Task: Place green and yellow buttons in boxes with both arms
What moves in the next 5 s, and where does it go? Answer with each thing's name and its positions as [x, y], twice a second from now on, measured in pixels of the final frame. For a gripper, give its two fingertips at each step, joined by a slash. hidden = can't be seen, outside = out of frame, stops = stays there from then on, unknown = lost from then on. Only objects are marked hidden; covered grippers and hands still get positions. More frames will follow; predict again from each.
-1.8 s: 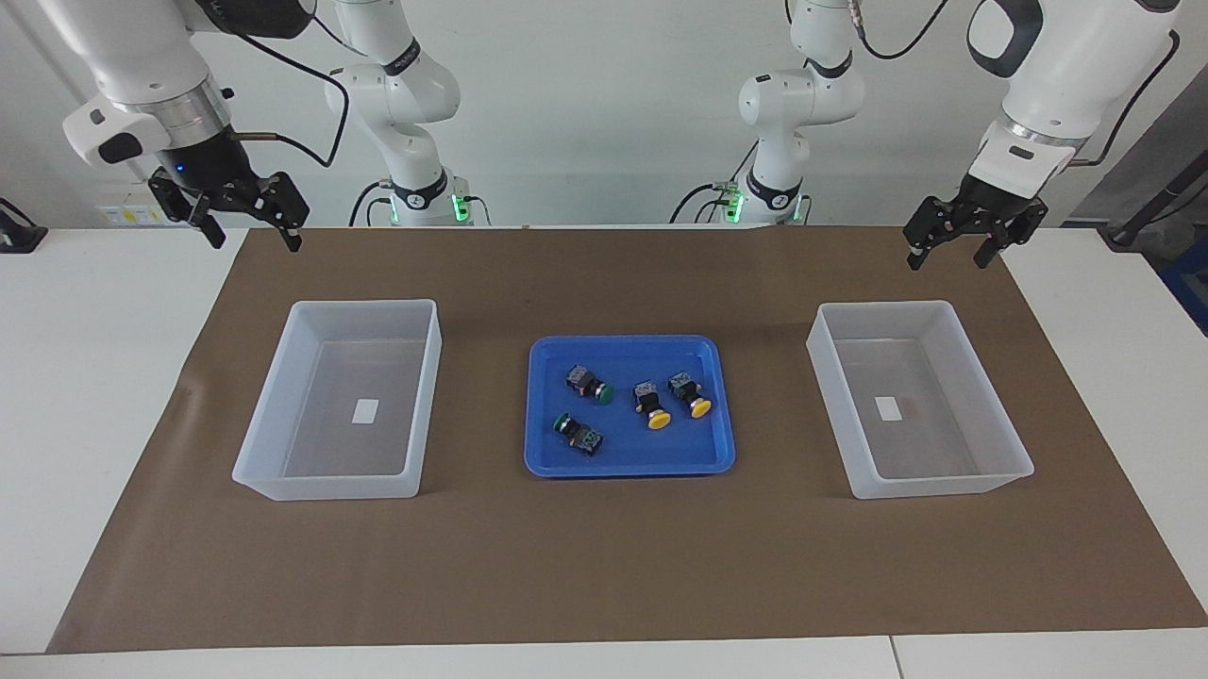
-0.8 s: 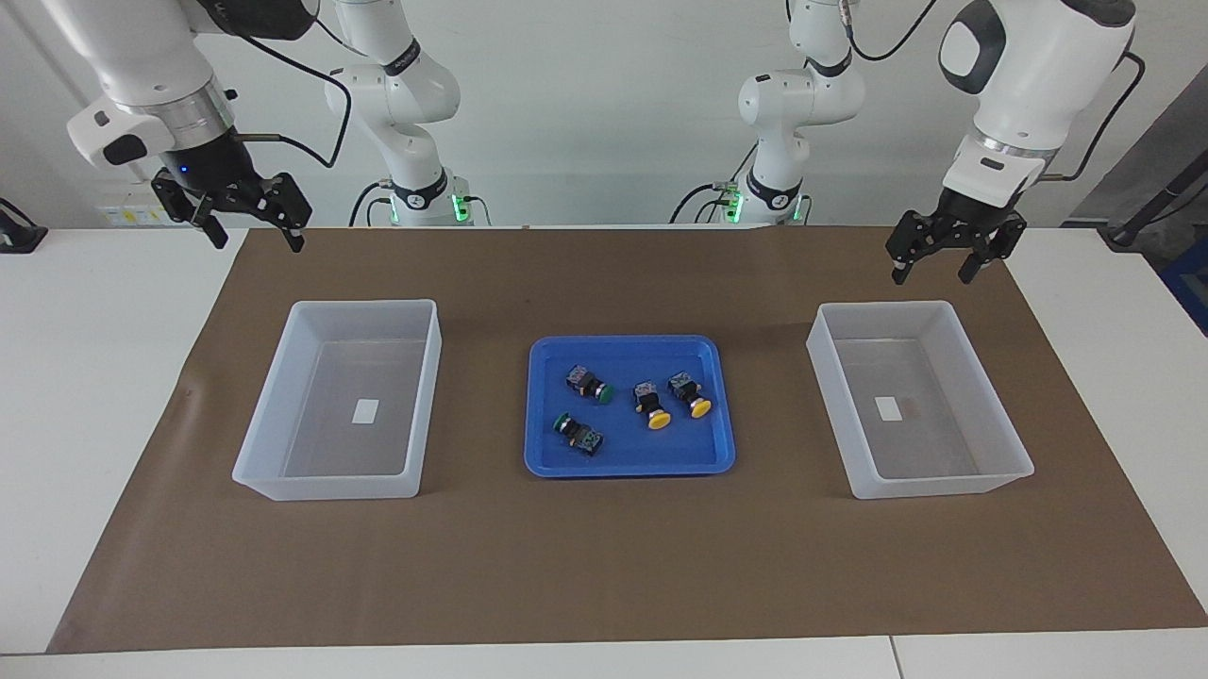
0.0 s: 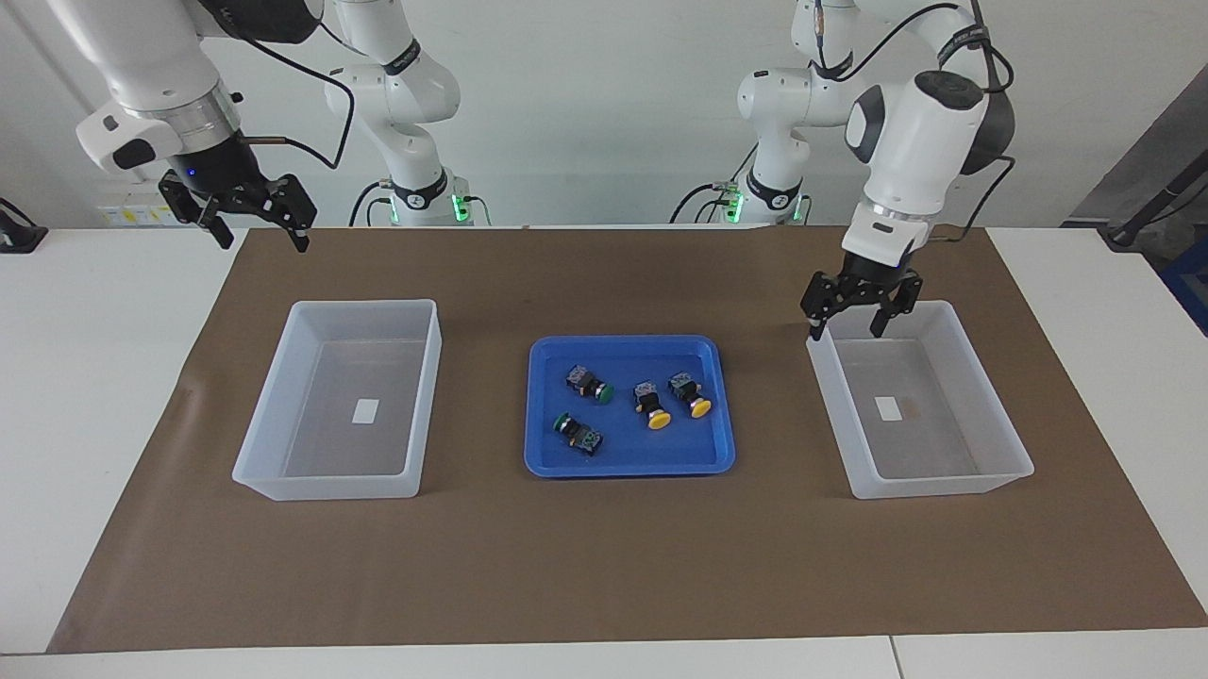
yellow push button: [691, 394] [691, 394] [691, 394] [690, 395] [691, 399] [722, 408] [800, 398] [865, 386] [902, 383] [893, 385] [882, 388]
robot's left gripper: [772, 376]/[823, 370] [739, 385]/[786, 377] [689, 393]/[731, 382] [670, 401]/[704, 389] [674, 402]/[692, 396] [699, 416]/[717, 409] [788, 400]/[809, 392] [851, 381]/[875, 378] [887, 379]/[913, 379] [877, 377]/[900, 376] [872, 368]/[905, 366]
robot's right gripper: [237, 244]/[308, 247] [238, 243]/[309, 246] [238, 243]/[309, 246] [239, 244]/[310, 246] [243, 244]/[314, 246] [250, 244]/[321, 246] [311, 272]/[380, 265] [464, 325]/[522, 307] [542, 360]/[591, 338] [556, 379]/[599, 354] [559, 400]/[599, 373]

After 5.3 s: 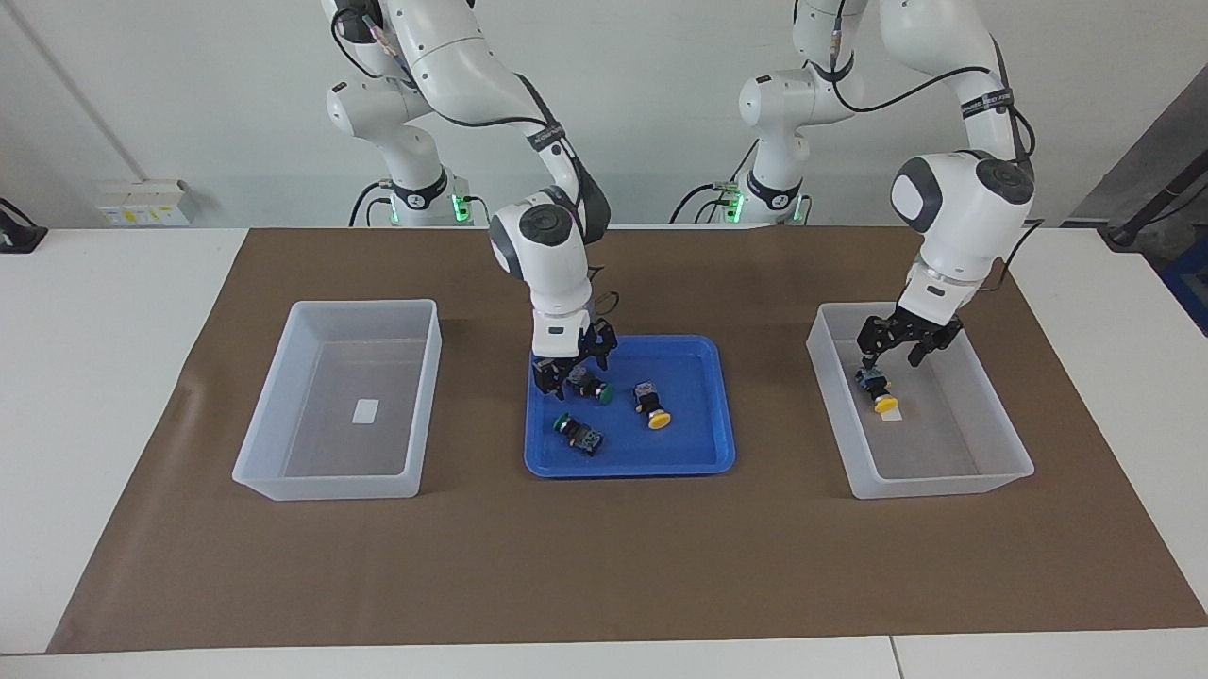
yellow push button: [651, 405] [651, 405] [651, 405] [651, 405] [651, 405] [651, 405] [648, 405] [657, 411] [672, 420] [815, 403] [891, 384]
green push button: [589, 385] [584, 377] [540, 378] [445, 396] [376, 408] [367, 413] [362, 419] [365, 424] [369, 433] stops
robot's left gripper: [870, 366]/[913, 363] [875, 377]/[916, 370] [811, 393]/[842, 383] [729, 391]/[760, 384] [665, 402]/[693, 395] [637, 408]/[664, 403] [634, 407]/[652, 404] [652, 418]/[670, 413] [728, 420]/[748, 414] [815, 391]/[838, 388] [882, 374]/[906, 373]
robot's right gripper: [561, 397]/[600, 371] [570, 385]/[587, 373] [539, 367]/[560, 356] [420, 395]/[446, 383] [347, 410]/[373, 398] [345, 416]/[371, 404] [345, 418]/[370, 407] [341, 420]/[370, 409] [313, 418]/[374, 401] [383, 394]/[446, 372] [512, 421]/[567, 399]

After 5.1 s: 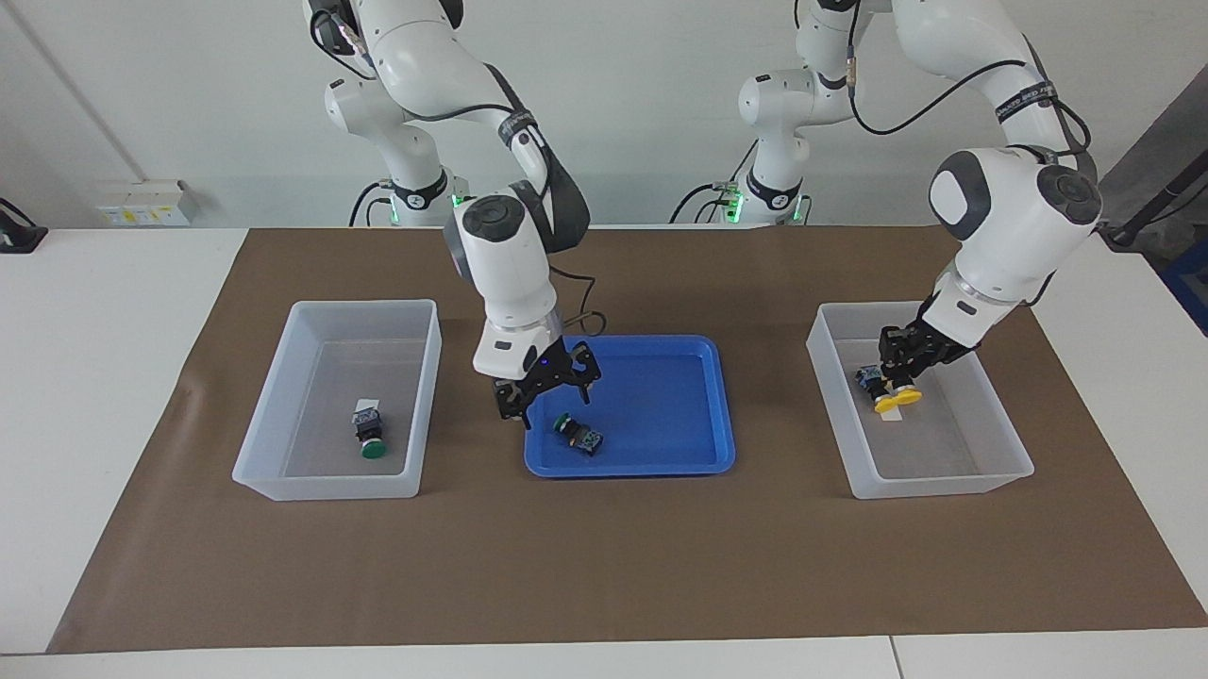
green push button: [578, 434] [578, 434] [579, 432] [583, 428] [570, 413] [428, 402] [344, 412] [336, 425] [340, 432] stops
robot's left gripper: [887, 373]/[911, 373] [917, 370]/[939, 370] [905, 372]/[926, 372] [903, 374]/[927, 373] [917, 366]/[953, 366] [913, 363]/[951, 362] [871, 351]/[911, 349] [836, 325]/[877, 323] [830, 304]/[874, 301] [858, 294]/[916, 288] [868, 303]/[925, 297]
robot's right gripper: [525, 424]/[578, 401] [573, 438]/[616, 409] [572, 450]/[610, 417] [580, 441]/[597, 426] [547, 410]/[569, 397] [386, 413]/[413, 400] [326, 432]/[352, 420] [329, 439]/[354, 427] [323, 443]/[348, 431] [302, 446]/[359, 421] [277, 416]/[342, 407]

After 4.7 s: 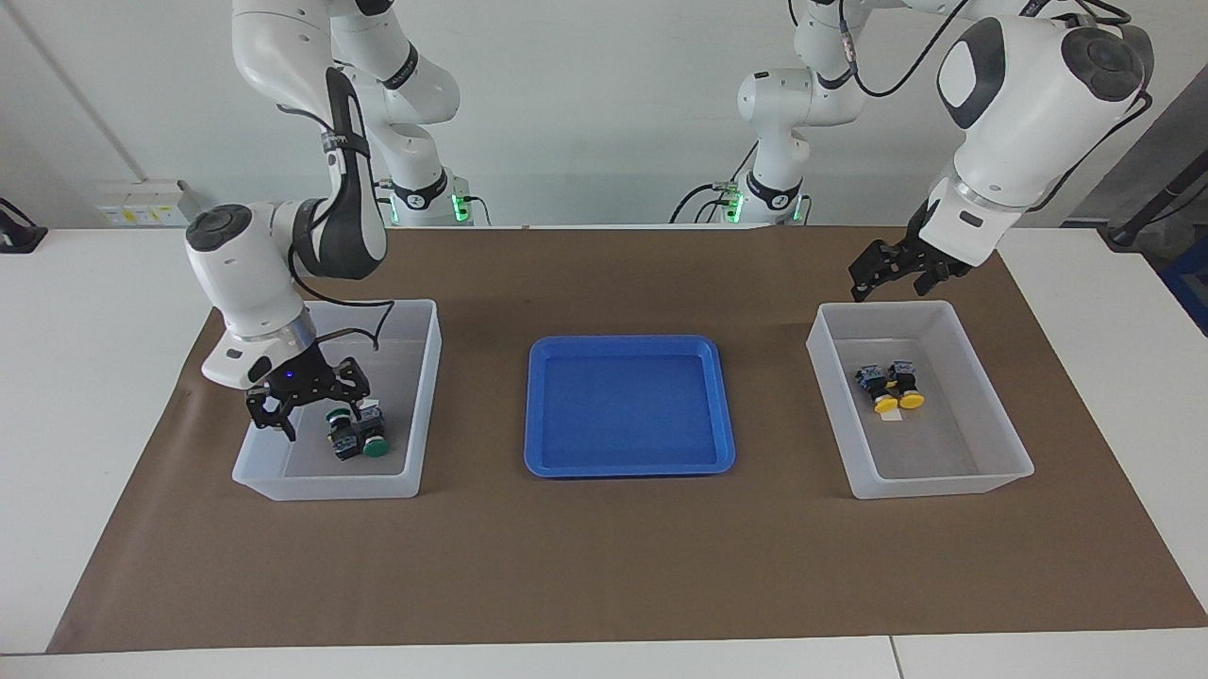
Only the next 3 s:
robot's left gripper: [862, 297]/[920, 290] [880, 304]/[940, 298] [886, 306]/[947, 299] [888, 308]/[949, 301] [888, 310]/[950, 303] [901, 316]/[963, 308] [907, 312]/[970, 305]
robot's right gripper: [294, 436]/[355, 417] [266, 383]/[331, 381] [232, 270]/[300, 275] [225, 250]/[292, 257] [236, 243]/[304, 249] stops

